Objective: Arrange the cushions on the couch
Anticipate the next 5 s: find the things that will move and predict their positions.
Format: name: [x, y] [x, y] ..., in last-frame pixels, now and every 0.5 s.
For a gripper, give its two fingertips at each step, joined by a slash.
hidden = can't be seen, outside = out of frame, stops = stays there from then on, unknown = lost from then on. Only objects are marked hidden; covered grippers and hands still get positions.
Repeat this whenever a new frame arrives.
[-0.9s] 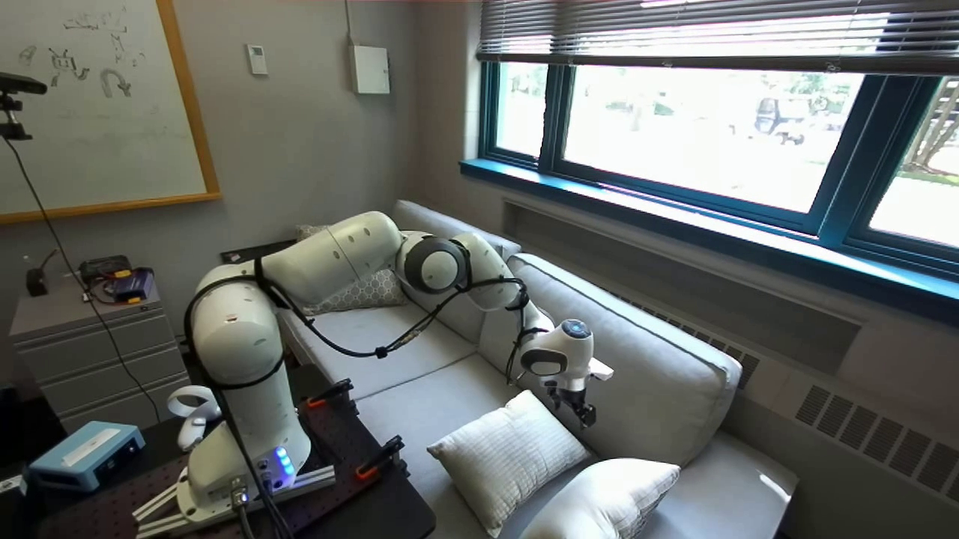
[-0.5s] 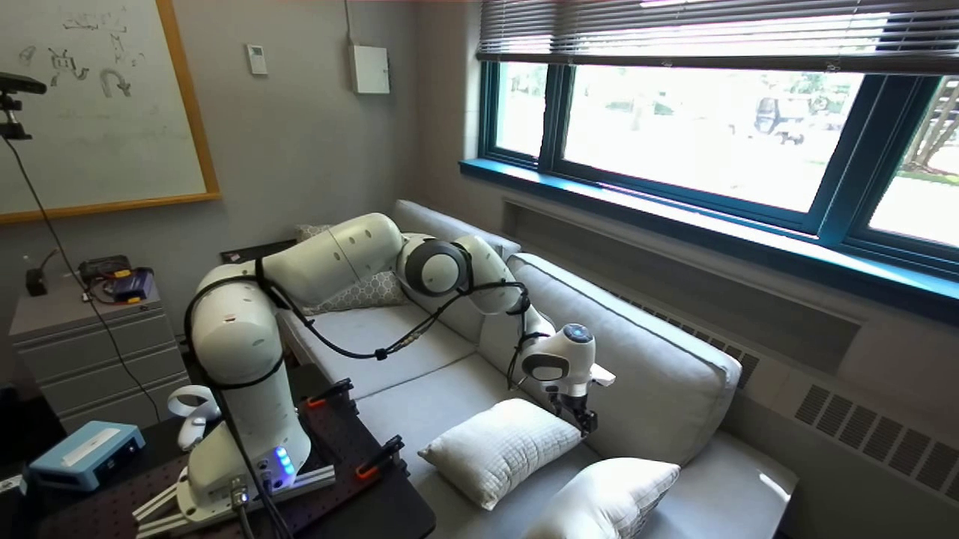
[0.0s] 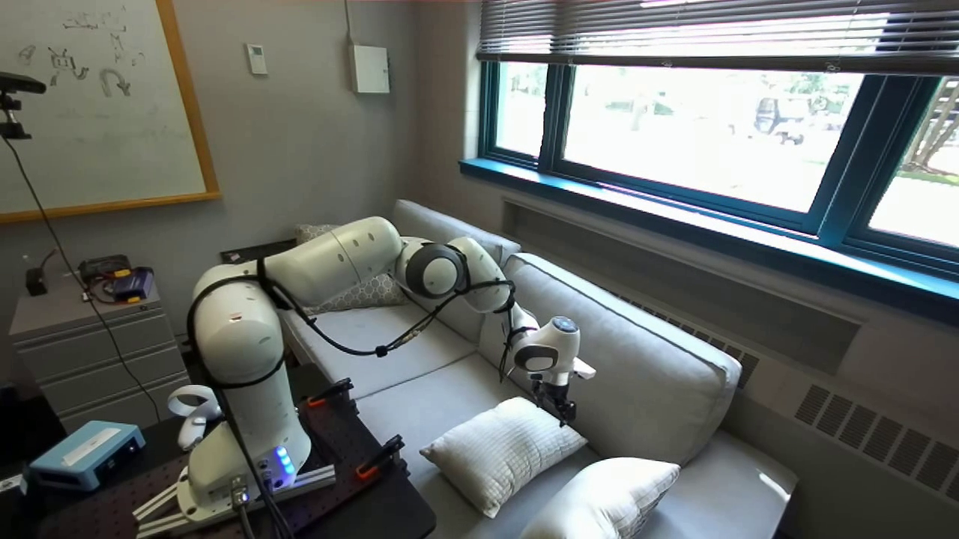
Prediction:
white ribbed cushion: [503, 452] [503, 452] [503, 452] [504, 453] [505, 461] [511, 468] [515, 474] [515, 466] [506, 429] [503, 414] [511, 433]
gripper: [541, 407]/[563, 425] [509, 385]/[529, 400] [488, 385]/[509, 398] [488, 388]/[507, 403] [490, 418]/[504, 435] [503, 448]/[513, 463] [527, 476]/[529, 481] [523, 461]/[523, 462] [506, 396]/[507, 397] [499, 368]/[500, 368] [509, 391]/[510, 392]

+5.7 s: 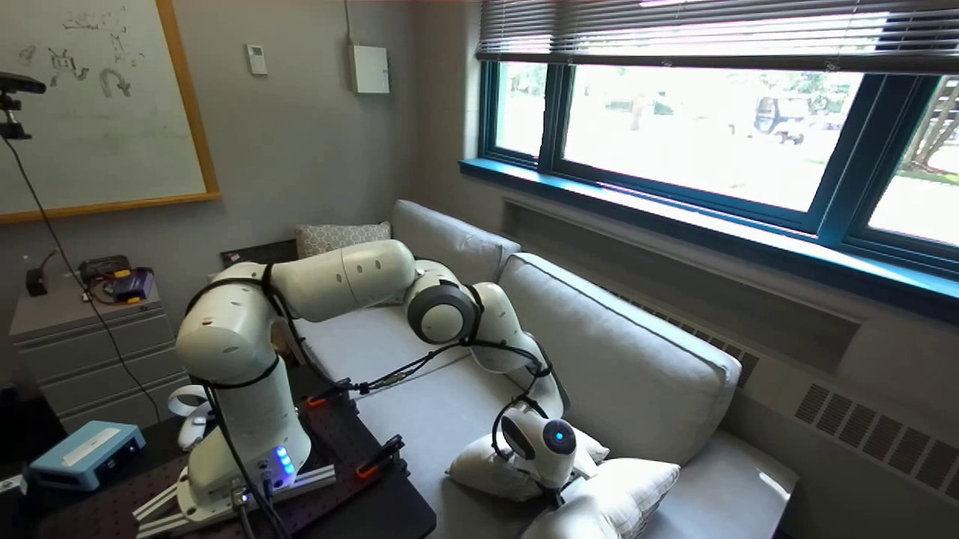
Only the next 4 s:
white ribbed cushion: [523, 463] [529, 464] [533, 461] [536, 474] [532, 491] stops
gripper: [543, 494]/[543, 495] [553, 498]/[553, 499] [558, 488]/[558, 490] [570, 487]/[571, 488] [570, 504]/[570, 505] [571, 500]/[569, 515] [572, 479]/[571, 503] [583, 447]/[587, 469] [567, 400]/[583, 420]

